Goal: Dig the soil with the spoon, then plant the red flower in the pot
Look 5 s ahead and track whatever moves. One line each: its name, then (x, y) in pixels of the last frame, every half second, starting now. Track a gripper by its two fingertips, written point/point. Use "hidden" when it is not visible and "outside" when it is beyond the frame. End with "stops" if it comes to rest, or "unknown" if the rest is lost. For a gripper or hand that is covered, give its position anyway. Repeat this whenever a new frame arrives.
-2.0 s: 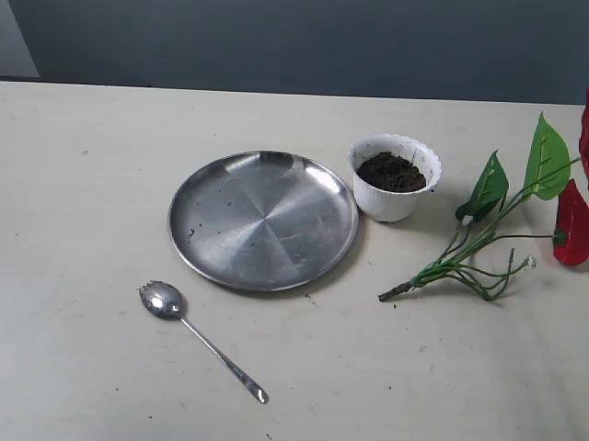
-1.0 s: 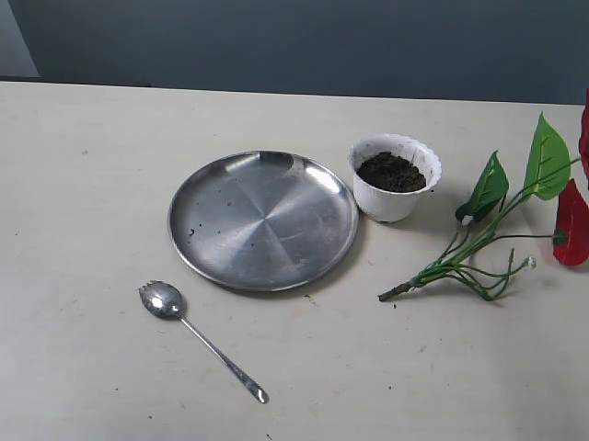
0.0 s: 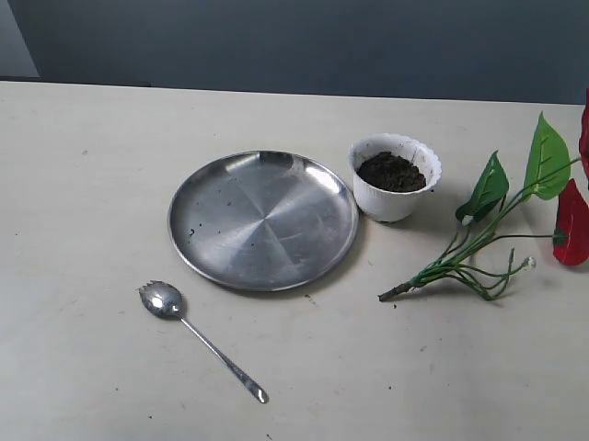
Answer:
metal spoon: (199, 336) (199, 336) (199, 336) (199, 336) (200, 336) (234, 201) (327, 105) (446, 99) (439, 152) (437, 179) (441, 177)
robot's right gripper: outside (300, 232)/(300, 232) (213, 375)/(233, 346) (221, 393)/(246, 359) (237, 374)/(242, 367) (189, 315)/(195, 307) (420, 92)/(424, 83) (484, 105)/(488, 98) (477, 159)/(479, 152) (476, 193)/(479, 187) (479, 194)/(483, 188)

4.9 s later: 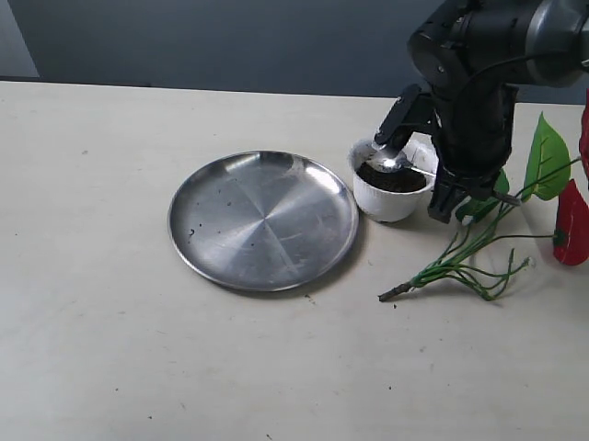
metal spoon: (441, 177) (444, 176) (438, 166) (347, 184) (273, 200) (269, 214) stops
red flower with green leaves: (515, 209) (515, 209) (515, 209) (515, 209) (515, 209) (515, 209) (515, 209) (515, 209) (515, 209) (517, 211) (517, 195)
robot's right gripper: (483, 192)/(486, 186) (481, 193)/(485, 187) (473, 190)/(478, 184) (304, 239)/(310, 236) (296, 232)/(302, 229) (284, 237)/(313, 223) (289, 189)/(321, 185) (416, 263)/(452, 265) (481, 233)/(515, 245) (463, 229)/(489, 246) (462, 254)/(465, 256)

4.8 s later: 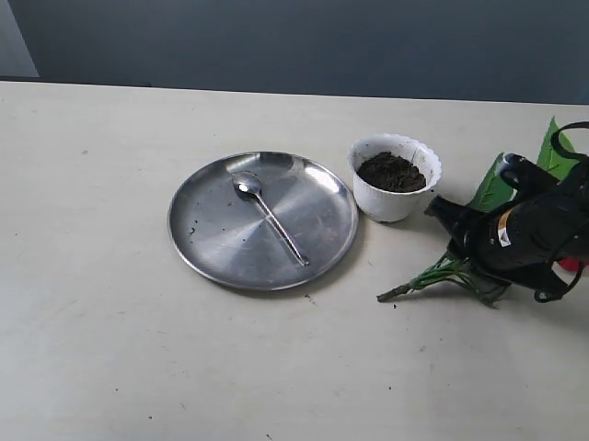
red flower with green leaves: (519, 212) (514, 170) (498, 128) (479, 87) (459, 45) (433, 27) (405, 14) (395, 22) (393, 45) (385, 66) (391, 67)
robot's right gripper: (451, 248)/(475, 263) (476, 234)/(479, 235) (479, 93)/(482, 93) (449, 46)/(451, 45) (472, 31)/(474, 31) (390, 62)/(392, 62) (388, 19)/(390, 20) (380, 33)/(382, 32) (379, 67)/(381, 66) (372, 107)/(374, 106) (372, 116)/(374, 116)

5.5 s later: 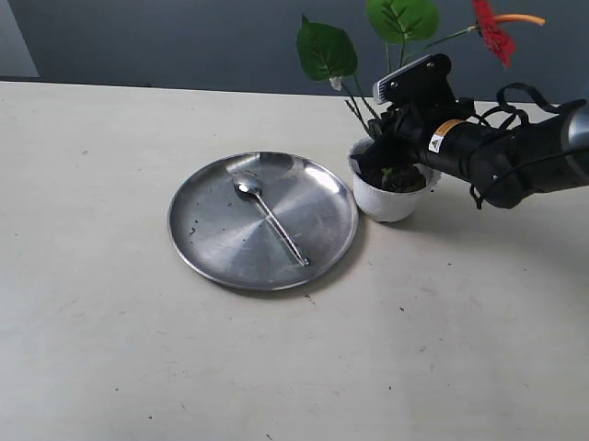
red flower with green leaves: (398, 68) (401, 70) (401, 71) (400, 72) (399, 74) (402, 79) (406, 84) (410, 84) stops
robot's right gripper: (371, 126)/(383, 119) (371, 129)/(385, 122) (372, 133)/(386, 126) (369, 137)/(383, 130) (365, 139)/(390, 126) (364, 147)/(400, 129) (360, 154)/(395, 135) (364, 153)/(401, 135) stops

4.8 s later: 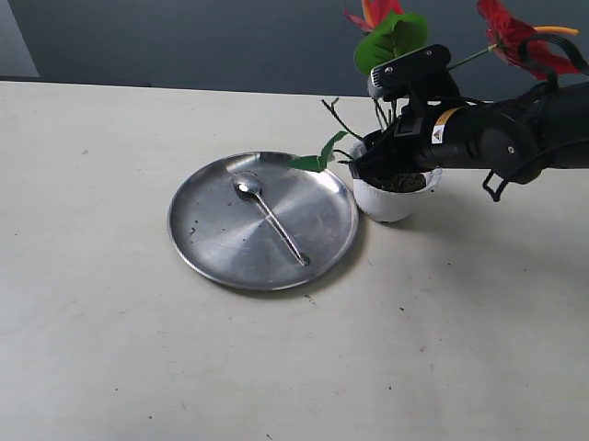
red flower with green leaves: (410, 83) (411, 82) (414, 78) (389, 76) (365, 74) (360, 74) stops
robot's right gripper: (361, 155)/(403, 135) (363, 153)/(405, 134) (368, 153)/(411, 134) (368, 158)/(411, 139) (394, 180)/(435, 164) (499, 215)/(502, 214) outside outside outside outside outside

